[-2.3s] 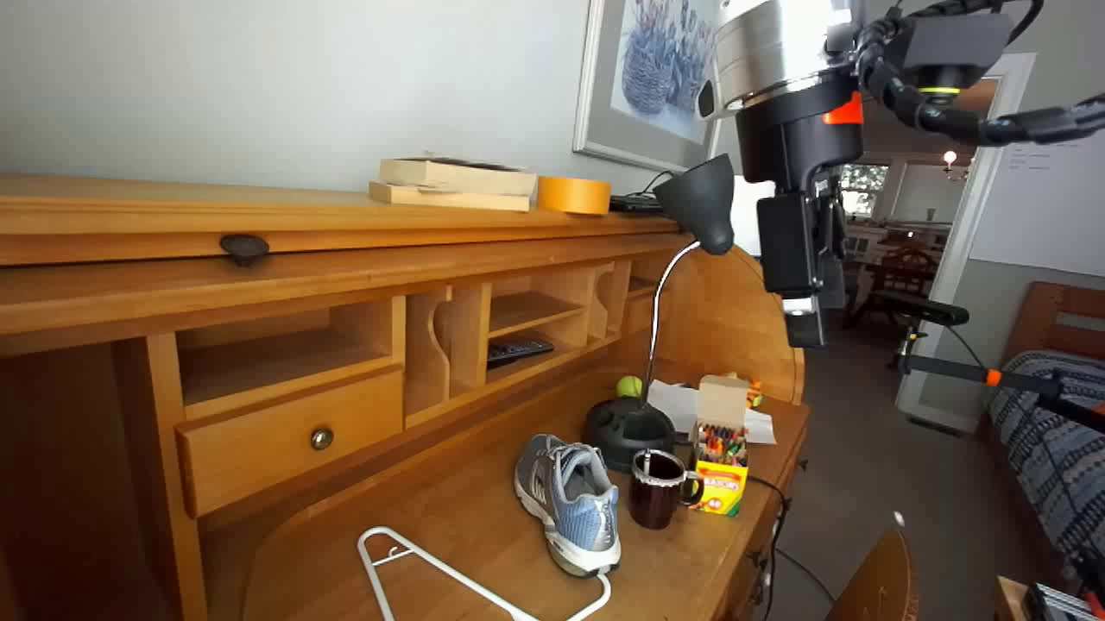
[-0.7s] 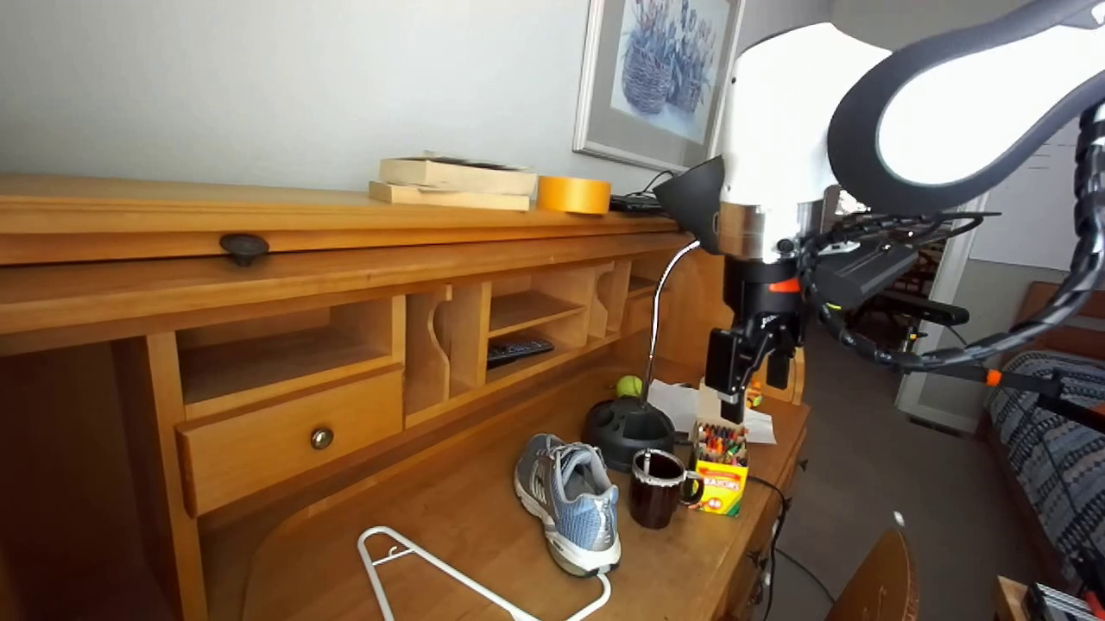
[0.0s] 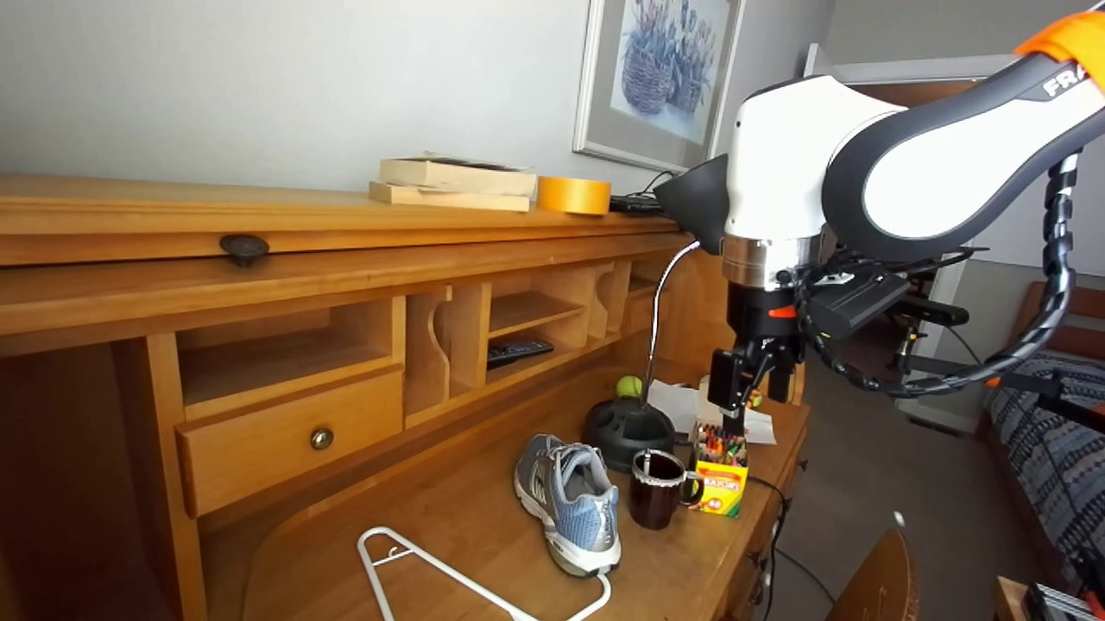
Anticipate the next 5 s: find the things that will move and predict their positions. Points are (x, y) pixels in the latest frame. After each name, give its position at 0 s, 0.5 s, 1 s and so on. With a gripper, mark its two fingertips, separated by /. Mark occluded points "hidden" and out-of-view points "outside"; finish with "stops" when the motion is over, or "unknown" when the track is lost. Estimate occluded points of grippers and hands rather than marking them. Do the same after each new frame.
gripper: (775, 399)/(735, 430) (738, 392)/(698, 418) (719, 412)/(682, 438) (702, 439)/(678, 458) (669, 453)/(664, 457) (663, 458)/(651, 469) (664, 455)/(650, 470) (658, 454)/(645, 472) (648, 475)/(642, 490) (659, 473)/(653, 490) (674, 467)/(668, 482)

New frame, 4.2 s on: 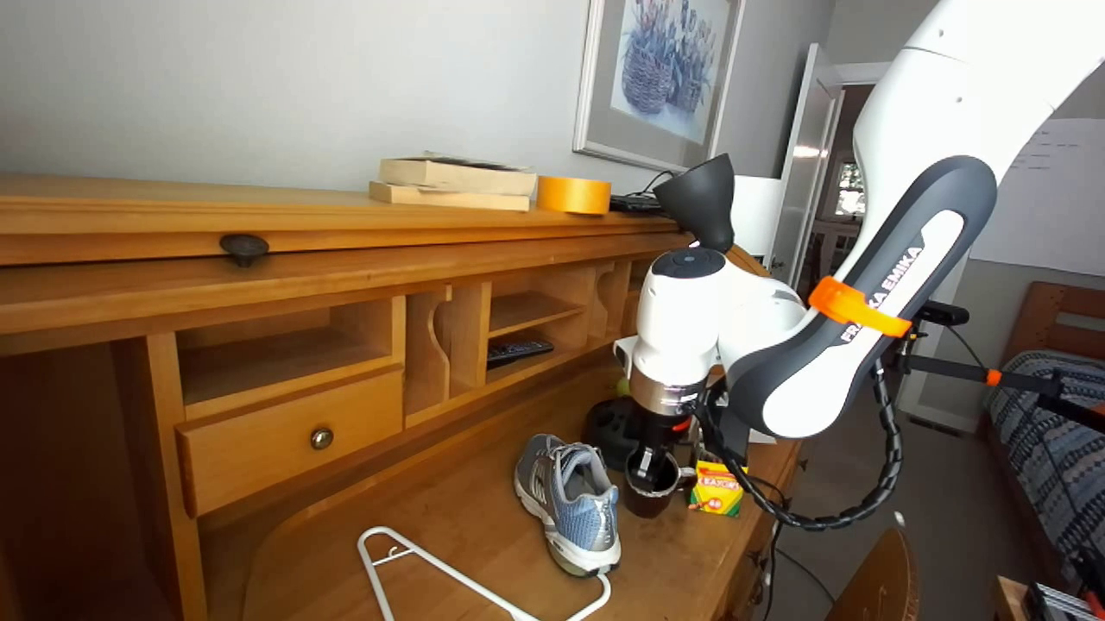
gripper: (650, 475)/(644, 492) (665, 471)/(659, 487) (678, 466)/(672, 480) (676, 456)/(669, 470) (675, 455)/(669, 469) (677, 453)/(669, 468) (674, 453)/(668, 464) (669, 459)/(666, 464) (664, 460)/(664, 460) (670, 449)/(659, 469) (667, 448)/(655, 469)

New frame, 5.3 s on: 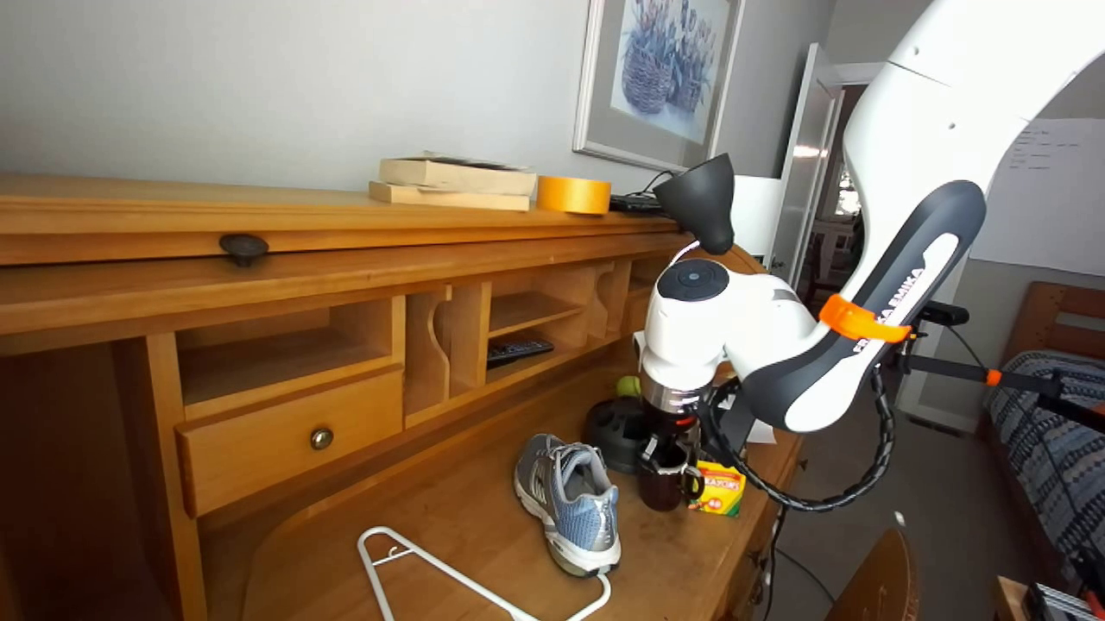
white crayon: hidden hidden hidden (663, 462) (671, 454) (679, 437) (688, 413) (724, 415) (749, 418) (744, 421) (734, 422)
gripper: (665, 450)/(655, 468) (660, 459)/(656, 465) (659, 460)/(656, 465) (662, 459)/(659, 464) (672, 442)/(668, 446) (669, 418)/(665, 421) (684, 389)/(680, 392) (724, 390)/(719, 393) (750, 396)/(745, 399) (746, 399)/(740, 402) (735, 403)/(729, 406)

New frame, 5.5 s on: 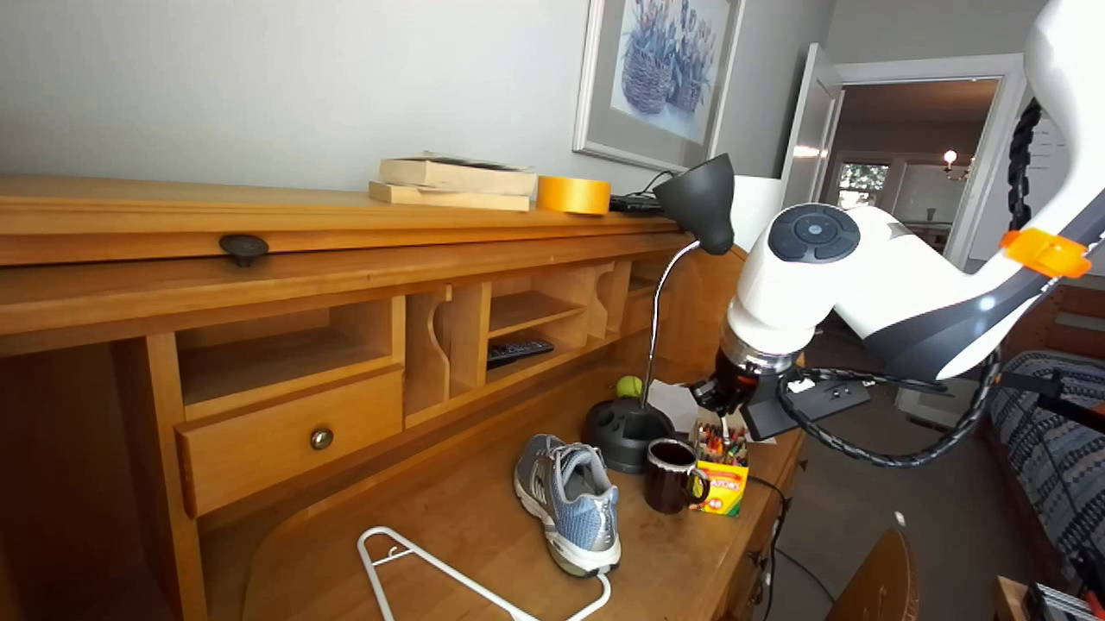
white crayon: (723, 426) (717, 433) (710, 439) (708, 441) (706, 448) (705, 448) (701, 451) (701, 453) (698, 457) (696, 448) (696, 439)
gripper: (724, 407)/(718, 409) (708, 412)/(703, 414) (708, 420)/(702, 422) (705, 422)/(699, 424) (708, 434)/(702, 436) (706, 434)/(700, 436) (705, 434)/(699, 436) (706, 435)/(699, 437) (727, 440)/(698, 449) (733, 427)/(687, 439) (720, 418)/(698, 423)

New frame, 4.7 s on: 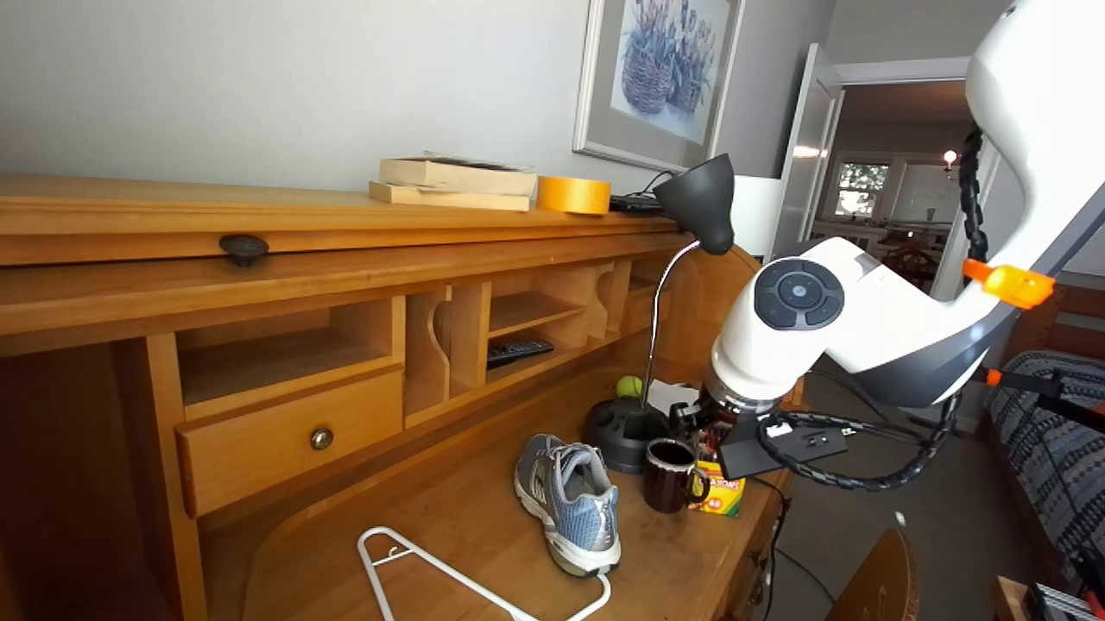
white crayon: (696, 443) (698, 438) (710, 435) (717, 433) (720, 434) (719, 436) (717, 439) (713, 440) (709, 441) stops
gripper: (730, 420)/(686, 431) (721, 423)/(710, 425) (734, 425)/(733, 425) (746, 421)/(746, 421) (750, 421)/(750, 421) (751, 424)/(750, 424) (747, 424)/(747, 424) (740, 422)/(739, 422) (739, 427)/(738, 427) (731, 429)/(730, 429) (727, 431)/(727, 431)

